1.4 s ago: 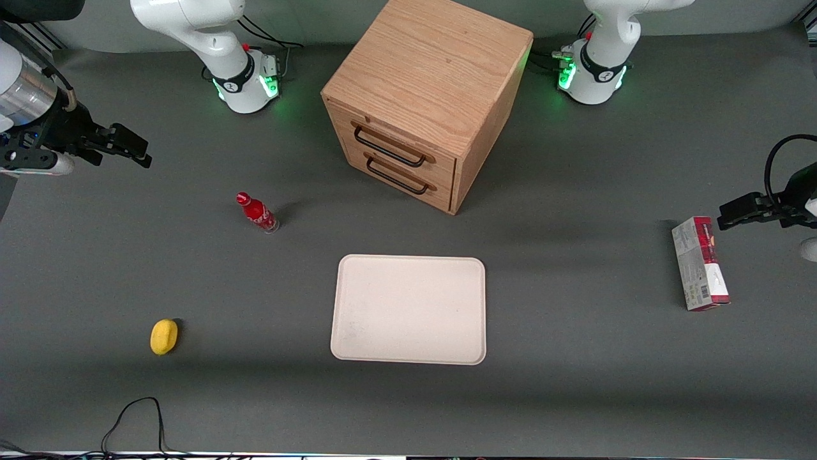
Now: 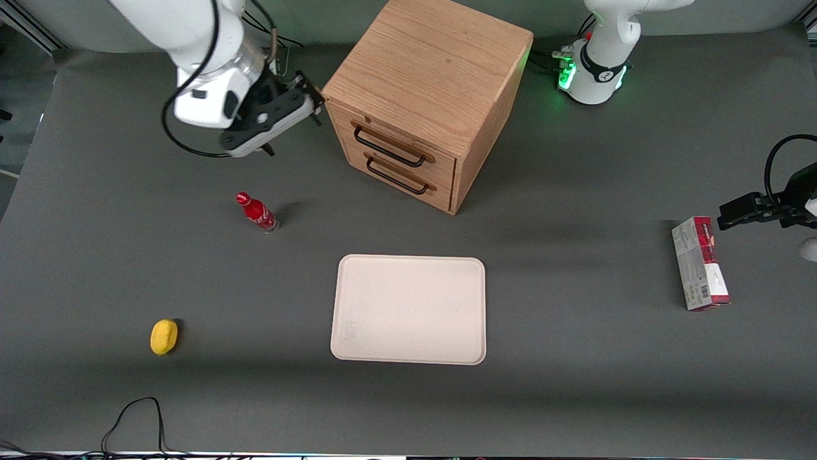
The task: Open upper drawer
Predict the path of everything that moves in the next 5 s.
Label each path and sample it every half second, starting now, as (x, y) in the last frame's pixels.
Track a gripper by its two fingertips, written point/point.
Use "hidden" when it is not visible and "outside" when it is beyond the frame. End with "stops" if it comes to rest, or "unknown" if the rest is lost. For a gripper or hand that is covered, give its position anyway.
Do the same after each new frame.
wooden upper drawer with black handle: (419, 101) (419, 101) (419, 101) (419, 101) (408, 118) (391, 146) (381, 161) (375, 172) (368, 183) stops
left gripper: (319, 121)/(322, 101) (384, 101)/(389, 83) (396, 134)/(396, 117) (392, 146)/(392, 133) (378, 170)/(378, 159) (358, 201)/(357, 191) (329, 218)/(326, 206) (297, 230)/(292, 216) (264, 243)/(258, 225) (213, 212)/(208, 192) (157, 170)/(153, 148)

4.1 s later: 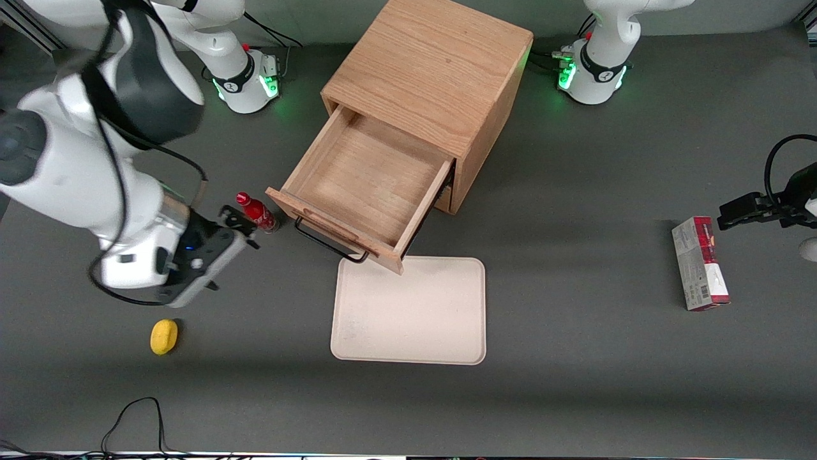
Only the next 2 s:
left gripper: (258, 245)/(251, 227) (202, 203)/(197, 183) (146, 161)/(142, 140) (138, 159)/(134, 138) (138, 160)/(134, 139)

